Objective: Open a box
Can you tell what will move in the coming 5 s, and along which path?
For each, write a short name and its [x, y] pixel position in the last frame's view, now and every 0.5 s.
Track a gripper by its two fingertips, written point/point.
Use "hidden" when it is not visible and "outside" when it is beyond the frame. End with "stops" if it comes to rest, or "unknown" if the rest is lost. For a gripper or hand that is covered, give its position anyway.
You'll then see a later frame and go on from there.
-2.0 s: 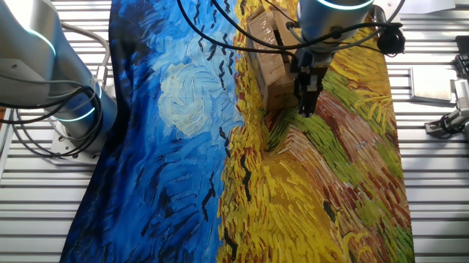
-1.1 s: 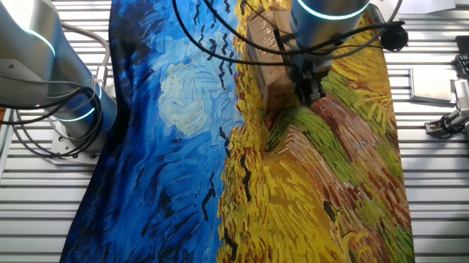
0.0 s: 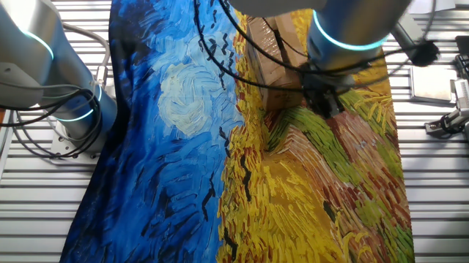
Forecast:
gripper: [308, 104]/[308, 104] [313, 107]/[313, 107] [312, 92]/[312, 92] [300, 79]/[300, 79] [299, 77]/[299, 77] [298, 77]/[298, 77] [299, 77]/[299, 77] [304, 74]/[304, 74] [298, 70]/[298, 70] [290, 67]/[290, 67] [279, 66]/[279, 66]

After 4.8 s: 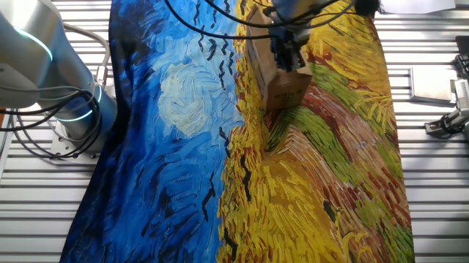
gripper: [278, 66]/[278, 66] [261, 66]/[261, 66] [260, 71]/[260, 71] [260, 72]/[260, 72] [260, 66]/[260, 66] [270, 64]/[270, 64] [285, 64]/[285, 64] [306, 51]/[306, 51] [319, 55]/[319, 55] [316, 59]/[316, 59] [307, 48]/[307, 48]

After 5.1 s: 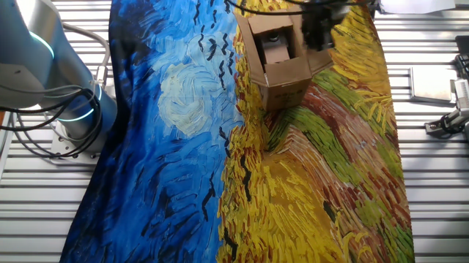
gripper: [302, 49]/[302, 49] [282, 59]/[282, 59] [284, 61]/[284, 61] [290, 74]/[290, 74] [293, 89]/[293, 89] [292, 86]/[292, 86] [290, 68]/[290, 68] [286, 51]/[286, 51] [284, 48]/[284, 48] [283, 48]/[283, 48] [281, 44]/[281, 44]

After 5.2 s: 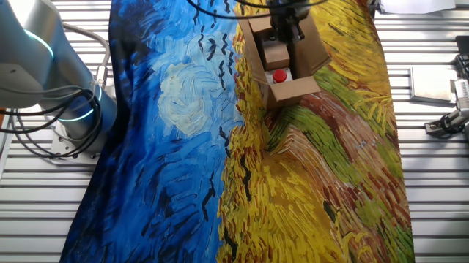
brown cardboard box: [281, 58] [281, 49] stops
gripper: [278, 40]/[278, 40] [277, 24]/[277, 24] [276, 13]/[276, 13] [274, 6]/[274, 6] [273, 5]/[273, 5] [272, 8]/[272, 8] [271, 10]/[271, 10] [271, 10]/[271, 10] [271, 20]/[271, 20] [270, 27]/[270, 27] [264, 20]/[264, 20]

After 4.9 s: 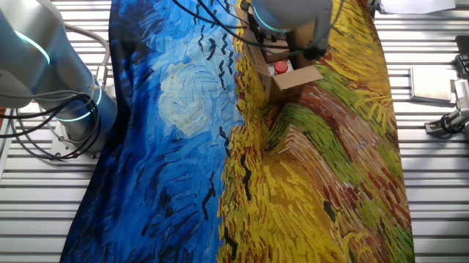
gripper: [265, 22]/[265, 22] [264, 17]/[264, 17] [266, 15]/[266, 15] [267, 12]/[267, 12] [267, 13]/[267, 13] [267, 13]/[267, 13] [266, 9]/[266, 9] [265, 1]/[265, 1] outside stops

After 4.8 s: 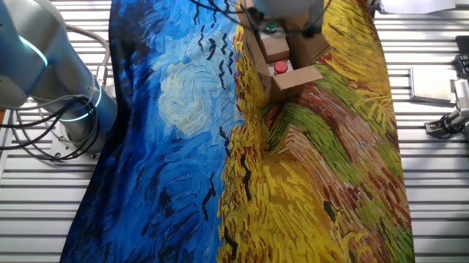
gripper: outside outside outside [267, 8]/[267, 8] [267, 12]/[267, 12] [273, 19]/[273, 19] [289, 48]/[289, 48] [291, 52]/[291, 52] [284, 52]/[284, 52] [295, 87]/[295, 87] [300, 110]/[300, 110]

